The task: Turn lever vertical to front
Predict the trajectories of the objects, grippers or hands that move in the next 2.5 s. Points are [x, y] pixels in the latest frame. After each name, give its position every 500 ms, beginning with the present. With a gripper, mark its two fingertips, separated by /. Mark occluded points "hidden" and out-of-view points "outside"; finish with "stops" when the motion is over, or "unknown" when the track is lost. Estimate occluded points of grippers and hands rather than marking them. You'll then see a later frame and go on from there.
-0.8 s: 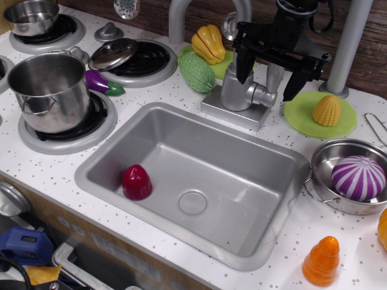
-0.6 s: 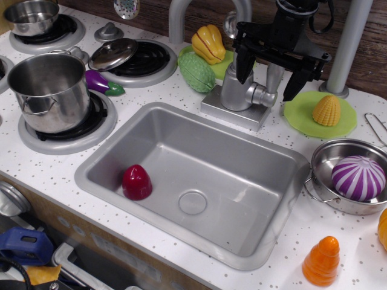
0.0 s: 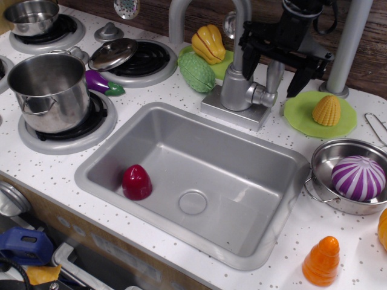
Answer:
gray faucet lever: [271, 83] [271, 83] [271, 83] [271, 83] [270, 84] [264, 89]
black robot gripper: [247, 80]/[288, 97] [255, 76]/[295, 93] [251, 79]/[291, 95] [255, 79]/[282, 93] [255, 81]/[279, 93] [248, 97]/[271, 107]

